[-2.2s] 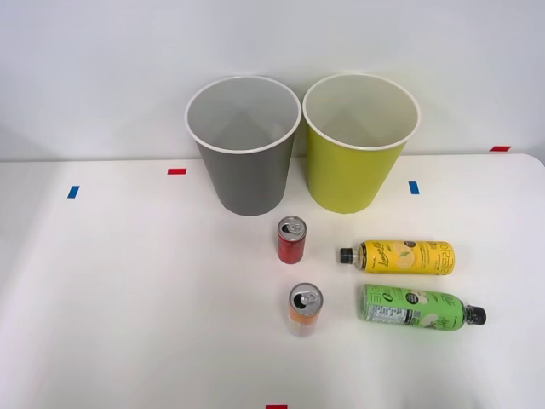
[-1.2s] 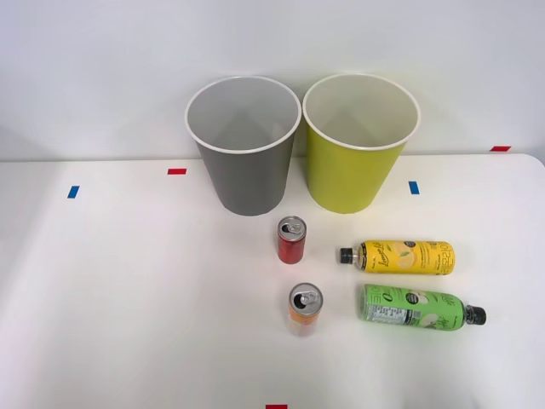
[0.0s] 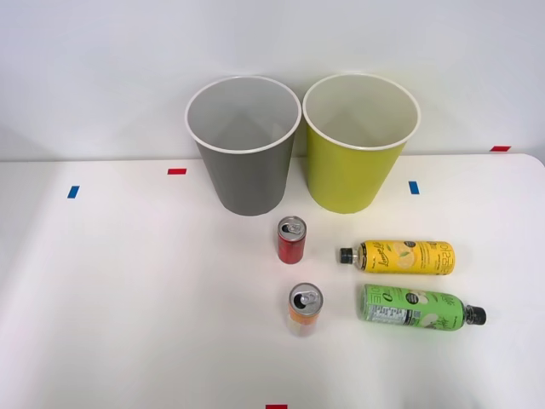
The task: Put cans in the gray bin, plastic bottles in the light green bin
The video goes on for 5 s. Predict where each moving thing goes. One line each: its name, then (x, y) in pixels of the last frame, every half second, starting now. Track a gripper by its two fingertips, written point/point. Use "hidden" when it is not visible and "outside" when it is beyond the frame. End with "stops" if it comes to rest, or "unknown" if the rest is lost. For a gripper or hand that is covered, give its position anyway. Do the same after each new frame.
robot's right gripper: outside outside outside outside (415, 405)/(486, 387) (416, 372)/(473, 330) (429, 375)/(458, 311) (452, 365)/(470, 298) (414, 358)/(424, 291) (418, 357)/(415, 289) (414, 354)/(408, 288)

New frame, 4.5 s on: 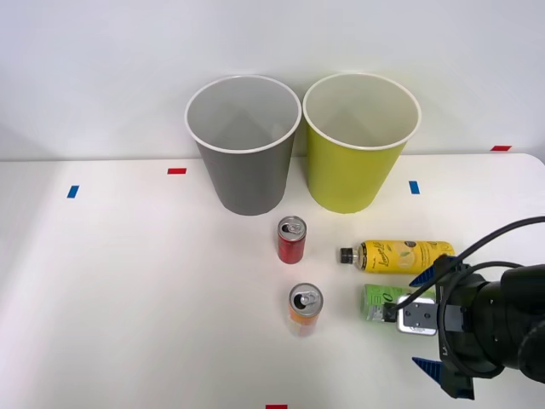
green plastic bottle: (420, 308) (420, 308) (420, 308) (420, 308) (420, 308) (420, 308) (420, 305) (404, 287) (390, 255) (378, 207) (364, 128)
robot's right gripper: (417, 357)/(414, 289) (414, 354)/(408, 288) (398, 350)/(394, 287) (378, 340)/(375, 282) (370, 331)/(369, 275) (376, 319)/(375, 278) (373, 301)/(373, 296) (355, 288)/(357, 283) (352, 241)/(355, 236) (358, 173)/(362, 169) (352, 74)/(358, 72)

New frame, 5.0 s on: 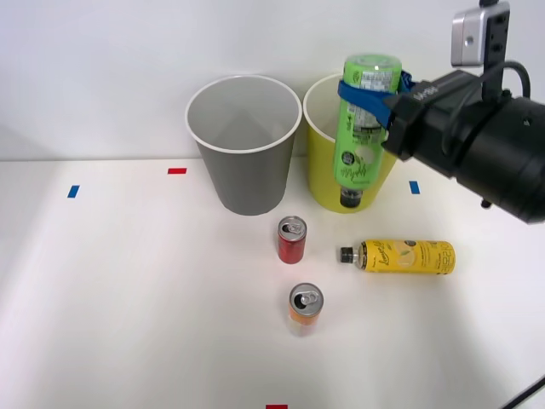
green plastic bottle: (364, 128) (354, 58) (355, 47) (356, 41) (361, 123) (359, 151) stops
robot's right gripper: (352, 74)/(358, 72) (355, 2)/(360, 2) outside outside (340, 12)/(394, 1) (367, 121)/(422, 99) (407, 197)/(471, 176) (434, 258)/(496, 251) (439, 289)/(503, 287) (435, 289)/(502, 288) (419, 283)/(485, 285)

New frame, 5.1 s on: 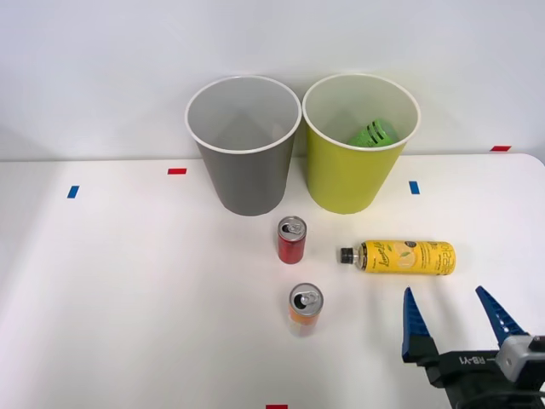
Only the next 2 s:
robot's right gripper: (413, 291)/(478, 291) (422, 340)/(494, 331) (410, 375)/(480, 364) (401, 382)/(471, 367) (402, 382)/(472, 368)

